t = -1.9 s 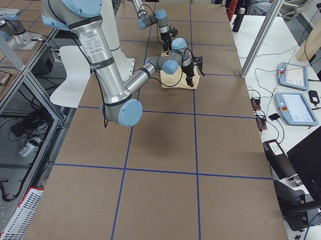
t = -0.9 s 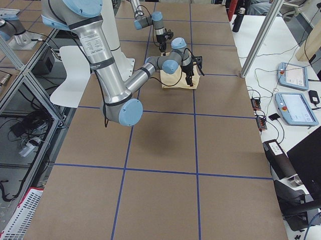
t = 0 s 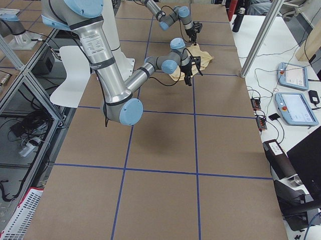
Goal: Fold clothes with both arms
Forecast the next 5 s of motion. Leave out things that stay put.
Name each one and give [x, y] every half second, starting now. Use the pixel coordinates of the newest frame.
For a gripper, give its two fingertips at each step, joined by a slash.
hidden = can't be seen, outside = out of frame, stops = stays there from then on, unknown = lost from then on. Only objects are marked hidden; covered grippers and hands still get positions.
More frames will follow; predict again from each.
pale yellow shirt: [191, 62] [193, 61] [196, 61] [197, 61] [197, 61] [197, 61] [197, 61] [194, 63] [190, 67] [186, 70] [185, 71]
robot's left gripper: [195, 46]/[195, 46] [216, 42]/[216, 43] [215, 35]/[212, 41] [214, 33]/[209, 40] stops
robot's right gripper: [191, 76]/[190, 85] [191, 75]/[190, 84] [191, 68]/[189, 77] [193, 64]/[189, 73] [190, 69]/[188, 73] [189, 71]/[187, 74] [188, 70]/[187, 73] [187, 72]/[186, 73] [181, 77]/[181, 77] [171, 80]/[171, 82] [177, 71]/[174, 78]

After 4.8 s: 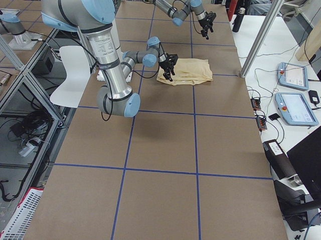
robot's right gripper: [174, 76]/[172, 81] [178, 72]/[175, 79] [176, 75]/[175, 81] [179, 73]/[177, 78] [180, 75]/[180, 79] [181, 77]/[181, 79] [182, 77]/[182, 78] [182, 78]/[182, 79] [183, 75]/[183, 76] [182, 77]/[182, 78] [181, 78]/[181, 80]

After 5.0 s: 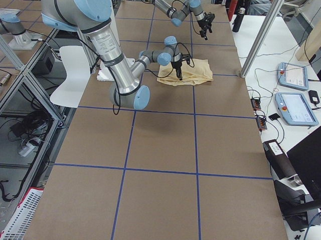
robot's left gripper: [211, 33]/[207, 40] [211, 33]/[207, 40] [211, 33]/[207, 40] [211, 33]/[207, 40] [211, 33]/[207, 40] [211, 33]/[207, 40] [211, 33]/[207, 40] [211, 33]/[207, 40] [209, 35]/[205, 41] [189, 42]/[186, 46] [169, 52]/[167, 57]
robot's right gripper: [181, 78]/[181, 80] [181, 79]/[181, 79] [181, 78]/[181, 80] [181, 79]/[181, 80] [181, 79]/[181, 81] [181, 79]/[181, 79] [181, 82]/[181, 82] [180, 86]/[180, 87] [183, 77]/[182, 84] [176, 76]/[175, 85] [172, 79]/[170, 89]

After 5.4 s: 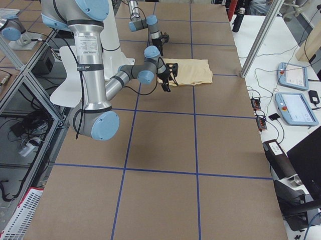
robot's right gripper: [171, 81]/[169, 91] [171, 81]/[169, 91] [171, 81]/[169, 91] [169, 80]/[168, 90] [167, 73]/[163, 82] [169, 72]/[164, 79] [172, 73]/[169, 81] [175, 77]/[172, 85] [175, 80]/[173, 86] [175, 82]/[175, 82] [175, 80]/[175, 80]

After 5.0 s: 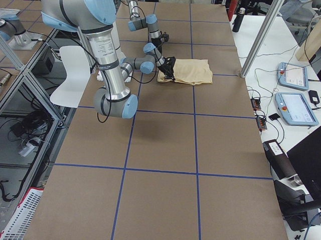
pale yellow shirt: [185, 71] [177, 70] [168, 69] [171, 69] [176, 70] [181, 71] [181, 71] [181, 72] [182, 73] stops
robot's left gripper: [161, 60]/[161, 60] [155, 53]/[155, 53] [147, 48]/[147, 48] [163, 47]/[163, 47] [179, 44]/[179, 44] [191, 53]/[191, 54] [199, 47]/[197, 51] [203, 39]/[198, 45] [203, 39]/[198, 45] stops
robot's right gripper: [175, 80]/[174, 80] [161, 77]/[161, 77] [155, 74]/[155, 75] [168, 74]/[167, 74] [179, 71]/[179, 72] [187, 76]/[187, 76] [194, 66]/[191, 73] [184, 58]/[180, 66] [178, 63]/[173, 69] [182, 69]/[181, 71] [204, 76]/[204, 76]

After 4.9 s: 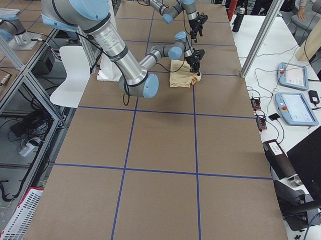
robot's left gripper: [201, 37]/[196, 43] [201, 36]/[196, 42] [199, 35]/[194, 41] [192, 24]/[186, 30] [192, 9]/[186, 15] outside/[185, 3] outside outside outside outside outside
robot's right gripper: [198, 75]/[198, 75] [214, 70]/[212, 75] [210, 66]/[206, 75] [195, 82]/[194, 92] [181, 117]/[183, 130] [161, 146]/[163, 163] [155, 145]/[154, 163] [155, 142]/[154, 158] stops

